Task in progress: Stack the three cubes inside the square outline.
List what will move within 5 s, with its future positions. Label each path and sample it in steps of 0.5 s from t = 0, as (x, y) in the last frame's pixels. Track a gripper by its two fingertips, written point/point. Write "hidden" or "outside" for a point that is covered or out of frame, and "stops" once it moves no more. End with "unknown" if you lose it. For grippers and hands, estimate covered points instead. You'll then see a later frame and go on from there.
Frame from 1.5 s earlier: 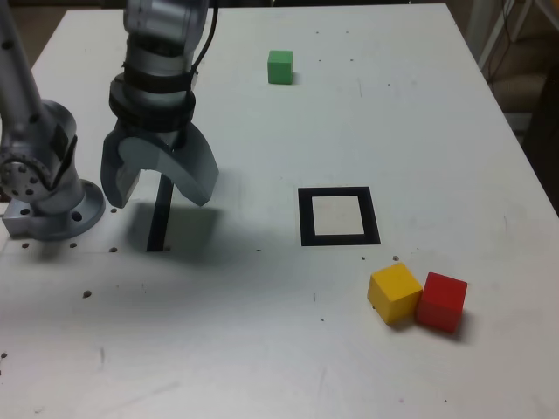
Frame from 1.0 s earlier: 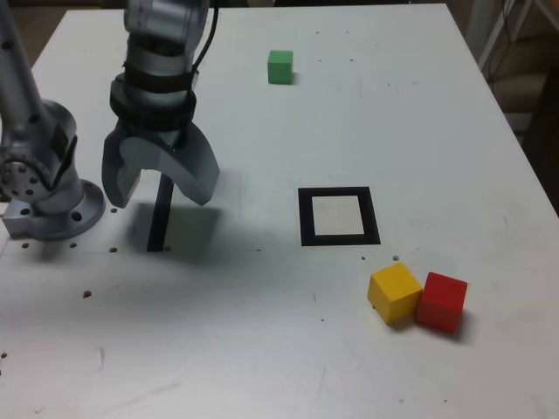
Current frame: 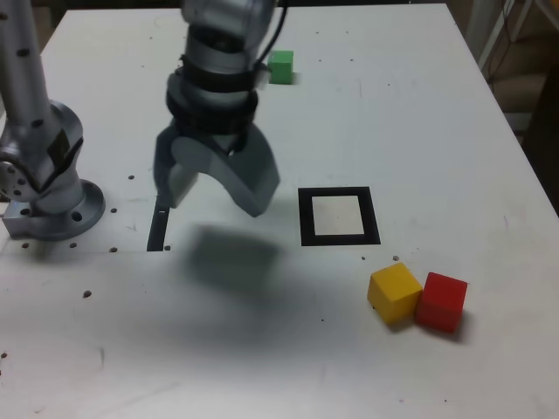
gripper: (256, 231)/(182, 199) (302, 240)/(229, 199) (355, 262)/(280, 214) (413, 279)/(337, 222) (453, 284)/(379, 222) (481, 265)/(420, 194) (456, 278)/(427, 194) (451, 310)/(430, 222) (468, 332)/(449, 245) (468, 347)/(451, 269) (459, 312)/(448, 277)

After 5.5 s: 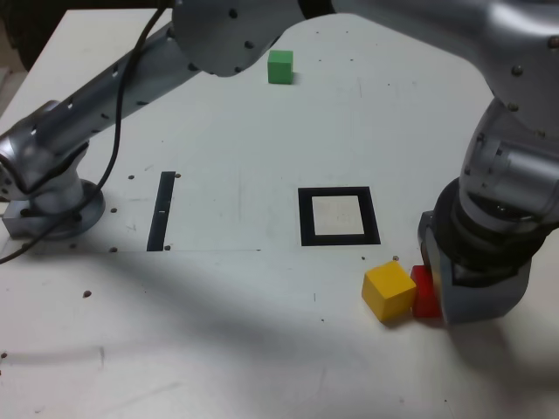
red cube: (433, 291) (414, 247) (394, 203) (366, 171) (339, 182) (336, 193) (336, 201) (344, 209) stops
gripper: (459, 313)/(448, 278) (462, 296)/(450, 263) (445, 230)/(428, 201) (393, 173)/(371, 150) (355, 185)/(327, 170) (342, 190)/(313, 182) (345, 198)/(314, 191) (384, 204)/(317, 190) (379, 174)/(309, 160) (386, 185)/(309, 163) (416, 210)/(327, 184)

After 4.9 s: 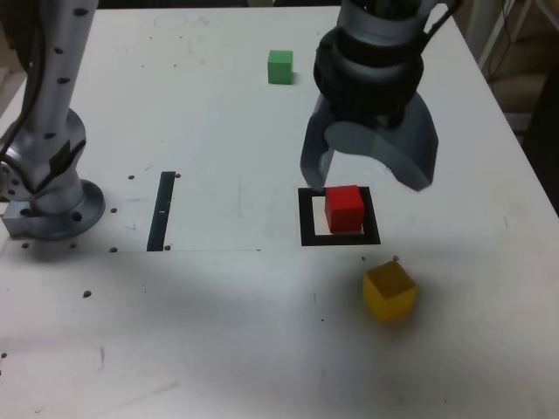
yellow cube: (389, 291) (389, 291) (389, 291) (389, 291) (389, 291) (389, 291) (387, 291) (379, 289) (356, 241) (349, 211) (347, 187)
gripper: (412, 200)/(324, 175) (434, 253)/(344, 216) (427, 265)/(339, 236) (424, 252)/(339, 250) (416, 291)/(337, 288) (419, 305)/(356, 302) (384, 307)/(357, 306) (382, 307)/(356, 306) (364, 261)/(336, 259) (329, 210)/(301, 204) (346, 197)/(319, 191)

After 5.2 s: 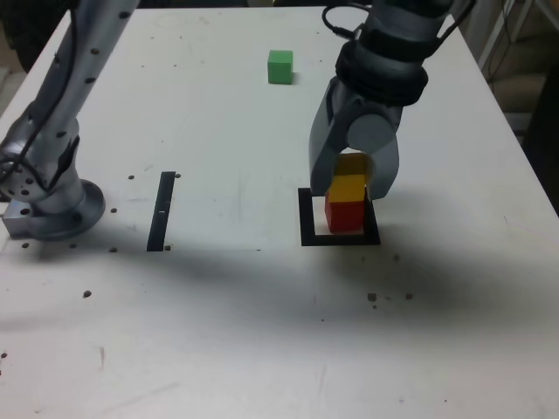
yellow cube: (346, 177) (351, 180) (355, 185) stops
gripper: (353, 197)/(326, 190) (357, 200)/(329, 193) (396, 211)/(323, 191) (386, 207)/(313, 187) (378, 173)/(302, 158) (338, 136)/(265, 120) (315, 97)/(245, 79) (292, 65)/(227, 45) (302, 57)/(244, 39) (303, 75)/(250, 58) (286, 85)/(257, 75)

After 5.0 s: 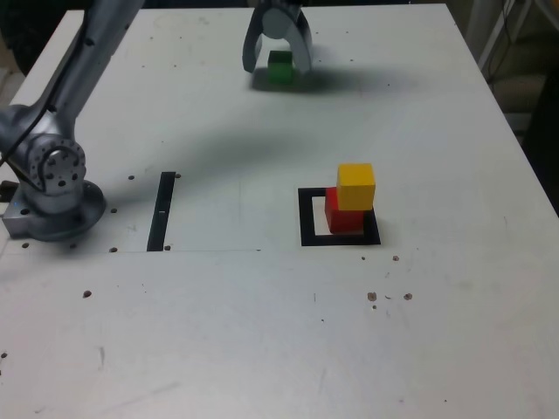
green cube: (280, 67) (277, 67) (271, 67) (287, 51) (301, 54) (312, 71) (324, 106) (334, 125) (344, 141) (352, 151) (361, 157)
gripper: (286, 85)/(257, 75) (277, 82)/(260, 76) (278, 82)/(260, 76) (294, 68)/(275, 61) (310, 72)/(288, 64) (322, 90)/(299, 82) (334, 124)/(309, 117) (343, 144)/(318, 136) (356, 162)/(331, 153) (367, 172)/(334, 160) (406, 183)/(328, 156)

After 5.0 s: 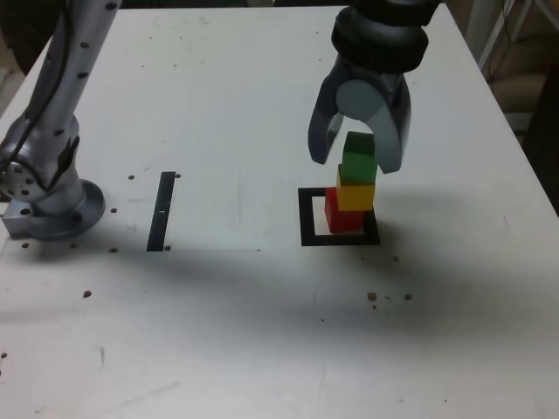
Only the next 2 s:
gripper: (406, 183)/(328, 156) (401, 172)/(320, 145) (360, 153)/(279, 130) (286, 160)/(207, 141) (232, 185)/(155, 168)

